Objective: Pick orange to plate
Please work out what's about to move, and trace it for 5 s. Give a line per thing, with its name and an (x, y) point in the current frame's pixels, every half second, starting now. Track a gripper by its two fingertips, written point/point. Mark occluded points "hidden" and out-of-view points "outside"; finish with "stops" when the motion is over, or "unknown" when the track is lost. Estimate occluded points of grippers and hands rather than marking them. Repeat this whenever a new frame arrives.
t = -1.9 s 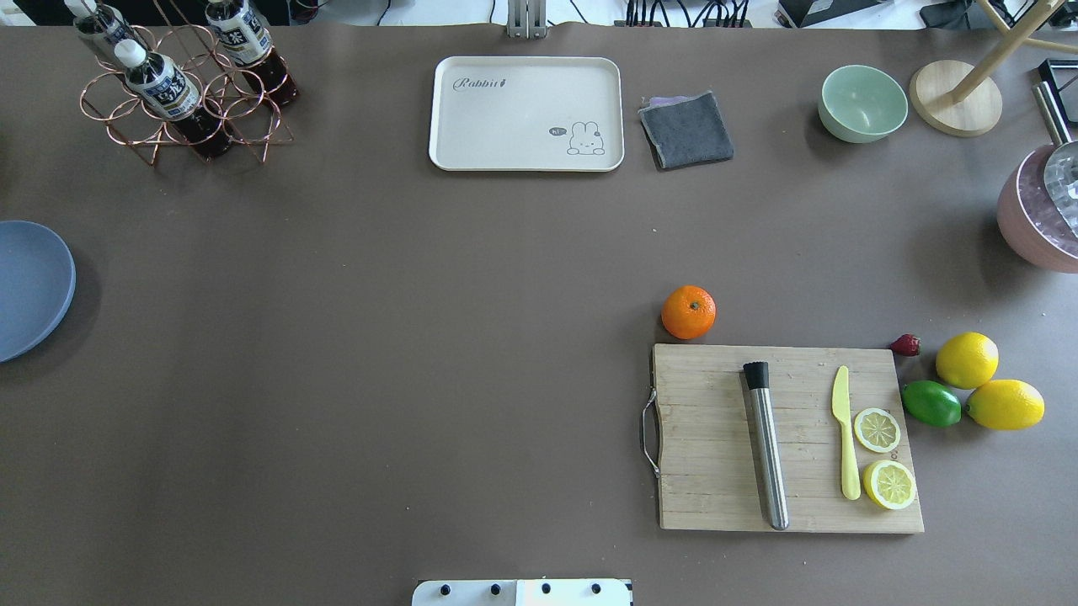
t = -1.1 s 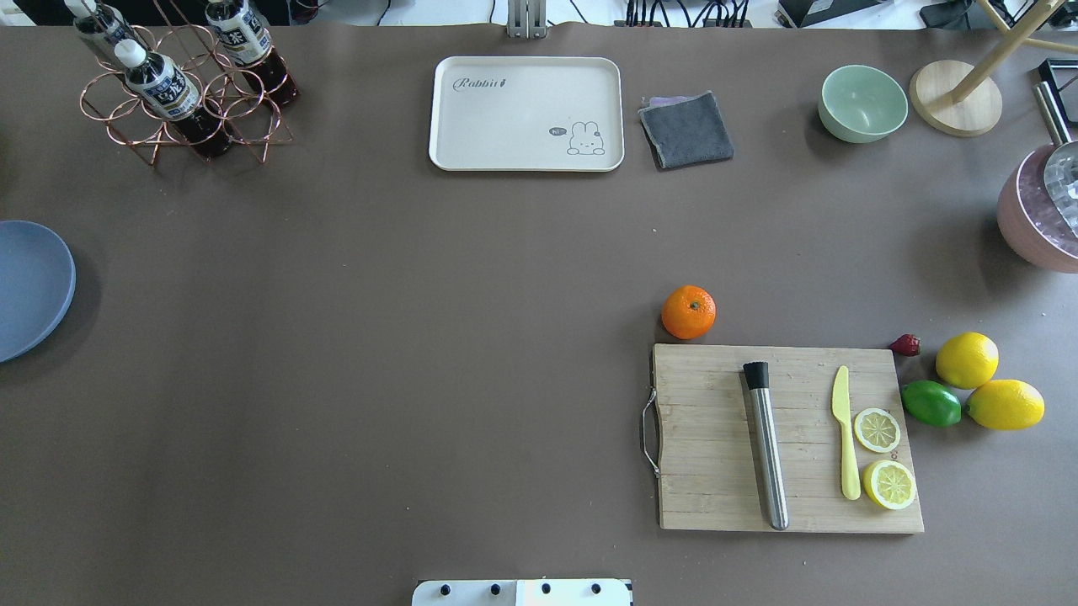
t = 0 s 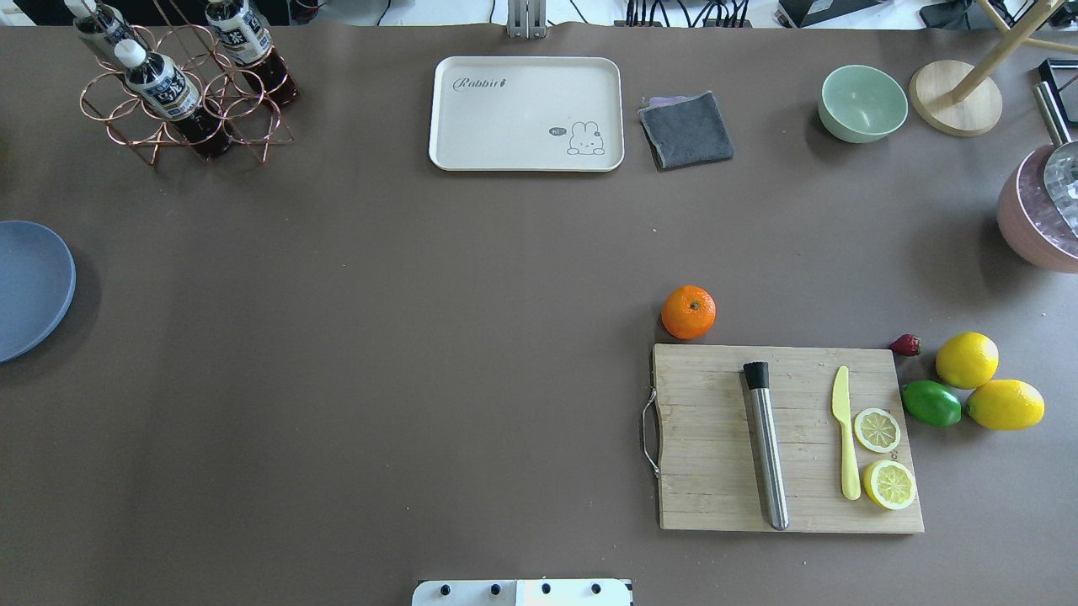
blue plate: (0, 295) (0, 295) (0, 295) (0, 295) (0, 295) (2, 294) (46, 271) (89, 248) (247, 253) (404, 289) (500, 344)
robot's left gripper: outside outside outside outside outside outside outside outside/(0, 252) (167, 251)/(170, 250) (341, 299)/(344, 298) (427, 363)/(429, 362)
robot's right gripper: outside outside outside outside outside outside outside outside (953, 210)/(1014, 205) (796, 238)/(860, 233) (703, 285)/(766, 282)

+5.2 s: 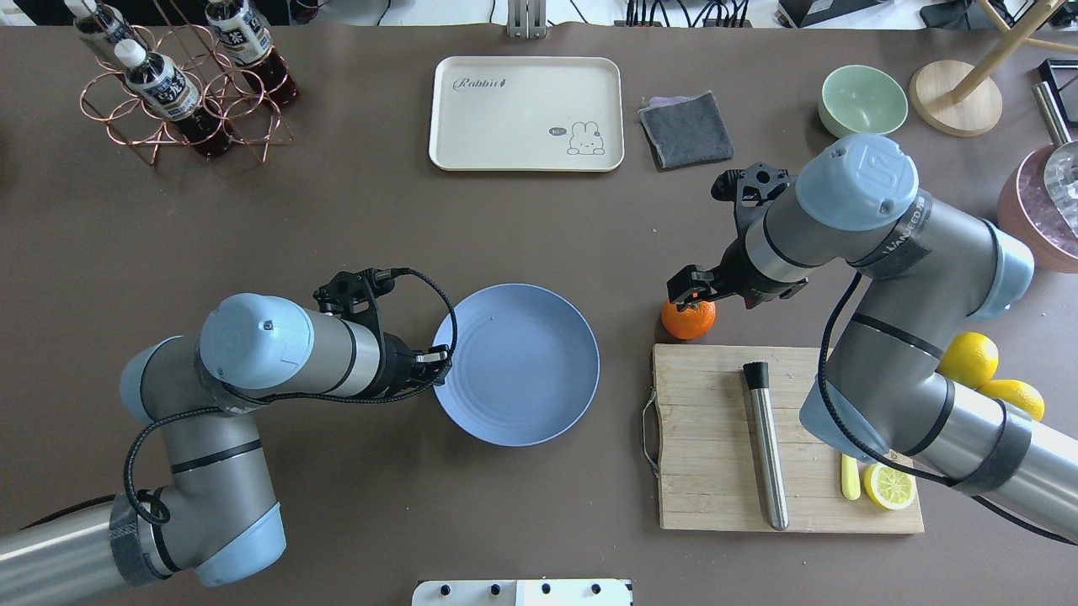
orange: (687, 313) (687, 313) (682, 305) (677, 296) (641, 312) (591, 339) (542, 366) (521, 377) stops
robot's left gripper: (437, 377)/(440, 376) (441, 383)/(444, 382) (435, 385)/(448, 381) (420, 385)/(465, 372) (352, 327)/(401, 314) (266, 295)/(322, 286) (238, 288)/(295, 278) (229, 286)/(287, 275) (214, 276)/(272, 265) (73, 207)/(136, 204) outside
robot's right gripper: (682, 303)/(744, 300) (663, 314)/(724, 309) (655, 315)/(711, 309) (655, 302)/(701, 299) (581, 303)/(633, 302) (514, 350)/(565, 349) (505, 368)/(553, 368) (493, 373)/(545, 373) (508, 325)/(572, 328) (718, 219)/(782, 216) (1019, 196)/outside

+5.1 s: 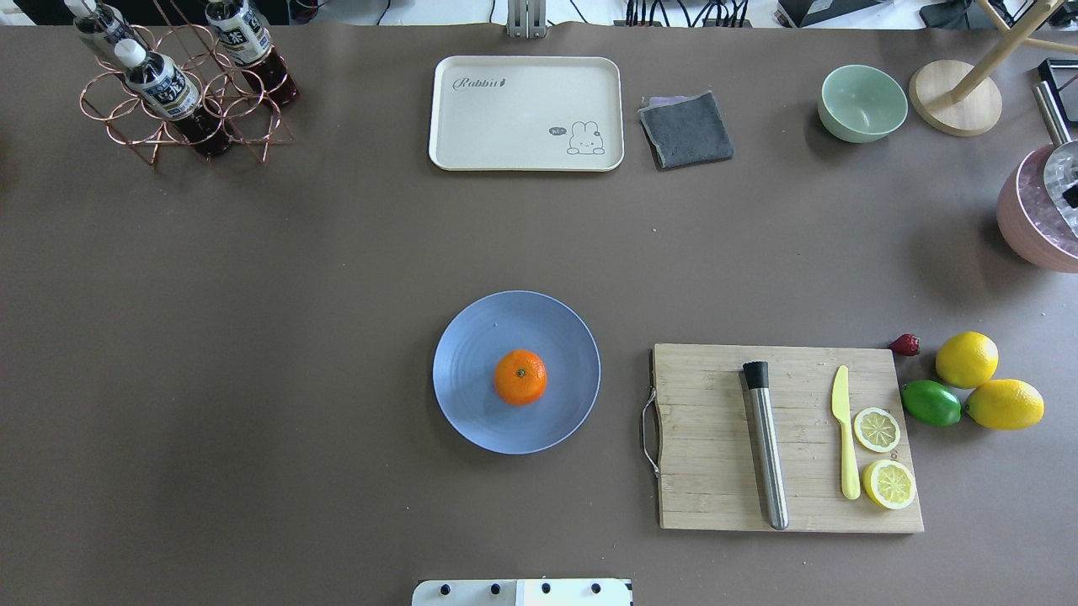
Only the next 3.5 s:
robot's right gripper: (1069, 201)/outside outside outside outside stops

